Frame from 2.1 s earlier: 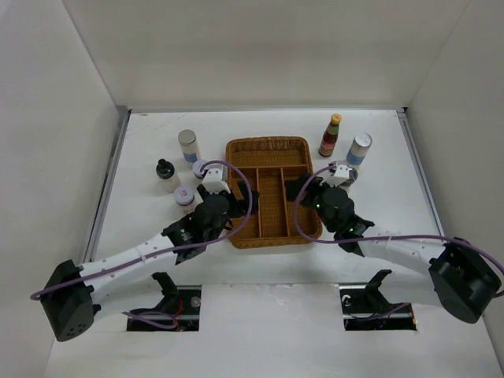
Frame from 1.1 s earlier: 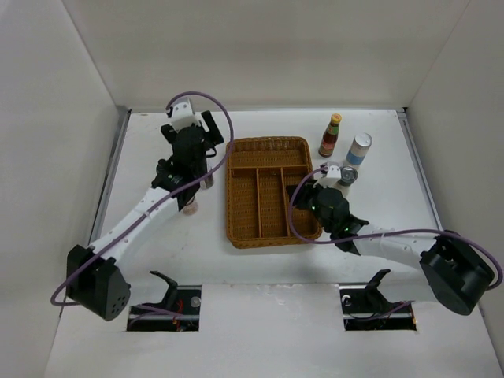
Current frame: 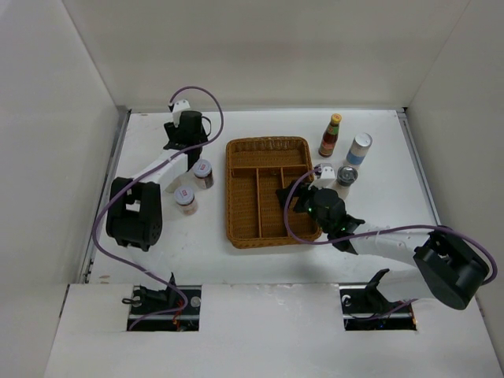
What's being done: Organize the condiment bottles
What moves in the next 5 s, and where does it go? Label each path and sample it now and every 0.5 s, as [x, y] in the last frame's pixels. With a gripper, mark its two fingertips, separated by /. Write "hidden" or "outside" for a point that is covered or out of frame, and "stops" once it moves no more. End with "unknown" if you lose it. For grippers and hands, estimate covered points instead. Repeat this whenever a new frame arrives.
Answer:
blue-label shaker with grey lid: hidden [221, 124] [244, 145] stops
blue-label shaker with silver lid: [358, 150] [358, 150] [358, 150] [358, 150] hidden [358, 150] hidden hidden [295, 128] [292, 148] [291, 148]
robot's left gripper: [181, 140]/[197, 135] [214, 105]/[233, 103] [236, 131]/[253, 131] [227, 137]/[255, 137] [224, 135]/[242, 134] [254, 188]/[272, 191] [253, 186]/[273, 191] [247, 186]/[267, 190] [242, 186]/[261, 188] [246, 188]/[265, 191] [246, 189]/[265, 191]
robot's right gripper: [277, 191]/[296, 190] [280, 187]/[299, 187] [289, 181]/[308, 182] [298, 177]/[309, 178] [308, 144]/[314, 145] [358, 124]/[384, 134] [350, 140]/[372, 147] [372, 117]/[391, 124] [295, 112]/[314, 112] [285, 141]/[302, 140] [294, 120]/[319, 121]

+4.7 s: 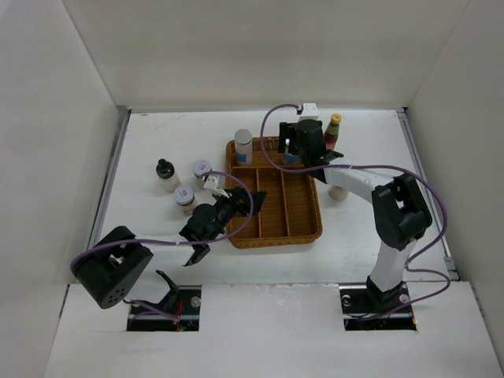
red sauce bottle with yellow cap: [330, 135] [330, 135] [330, 135] [333, 121] [305, 138] [271, 164] [268, 162] [271, 166] stops
robot's left gripper: [246, 188]/[265, 191] [246, 189]/[265, 191] [247, 188]/[265, 191] [246, 189]/[265, 191] [234, 181]/[251, 183] [218, 177]/[236, 177] [218, 177]/[236, 177] [217, 177]/[235, 177] [218, 179]/[236, 178] [204, 173]/[225, 167] [172, 190]/[199, 179]
robot's right gripper: [282, 139]/[304, 138] [334, 98]/[360, 104] [328, 119]/[340, 120] [341, 113]/[352, 114] [301, 101]/[313, 100] [262, 147]/[272, 144] [263, 144]/[273, 141] [268, 147]/[278, 144] [264, 154]/[282, 150] [274, 146]/[300, 143] [283, 190]/[298, 187]

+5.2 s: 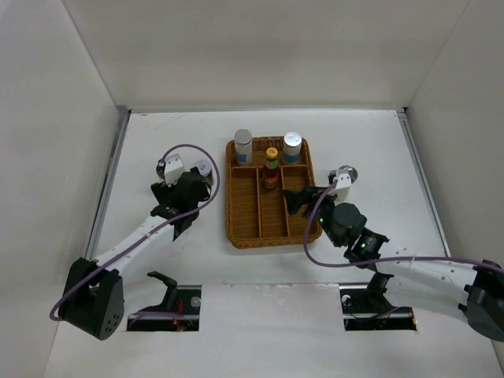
robot's left gripper: [170, 196]/[196, 186] [177, 195]/[195, 189] [226, 167]/[245, 165] [235, 173]/[253, 172] [225, 160]/[250, 157] [192, 163]/[217, 157] [195, 164]/[212, 160] [195, 170]/[213, 166] [201, 168]/[221, 165] [240, 194]/[259, 198] [232, 206]/[256, 209]

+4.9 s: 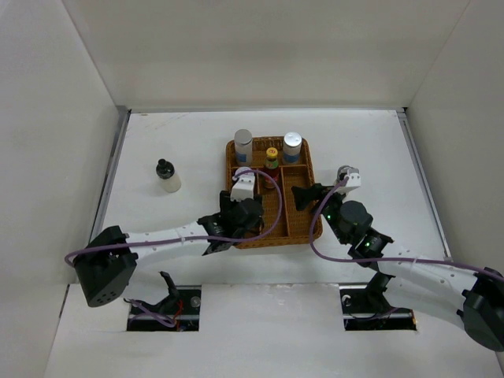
white bottle with black cap: [169, 176] [169, 176] hidden hidden hidden [234, 147] hidden hidden [295, 175] stops
robot's left gripper: [235, 206]/[254, 209] [192, 180]/[220, 172] [155, 179]/[178, 166] [158, 171]/[176, 161] [156, 169]/[171, 161] [229, 139]/[250, 138] [288, 161]/[306, 166] [292, 159]/[309, 163] [288, 158]/[313, 163] [295, 134]/[327, 141] [172, 167]/[199, 155]
robot's right gripper: [293, 186]/[313, 185] [293, 186]/[313, 185] [292, 186]/[313, 185] [292, 187]/[313, 186] [292, 187]/[313, 185] [322, 174]/[344, 179] [352, 176]/[370, 188] [348, 179]/[366, 191] [346, 180]/[365, 192] [349, 180]/[367, 192] [341, 172]/[365, 183]

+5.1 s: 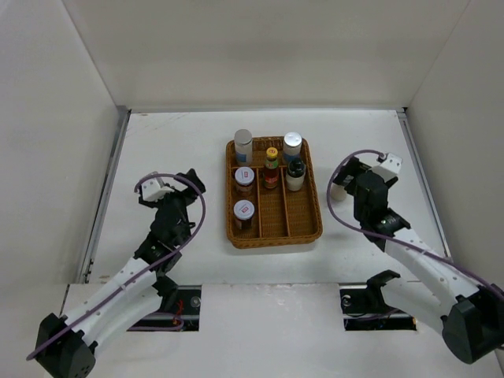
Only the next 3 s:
grinder with clear grey top: [343, 183] [343, 183] [343, 183] [312, 202] [304, 209] stops
robot's left gripper: [167, 183]/[192, 169] [173, 199]/[194, 184] [176, 198]/[198, 183] [176, 199]/[198, 184] [175, 201]/[198, 186] [178, 203]/[201, 188] [189, 199]/[213, 186]
robot's right gripper: [343, 167]/[368, 178] [338, 167]/[364, 176] [340, 170]/[359, 175] [301, 182]/[321, 181] [290, 200]/[315, 199] [337, 170]/[360, 181] [347, 178]/[366, 192]

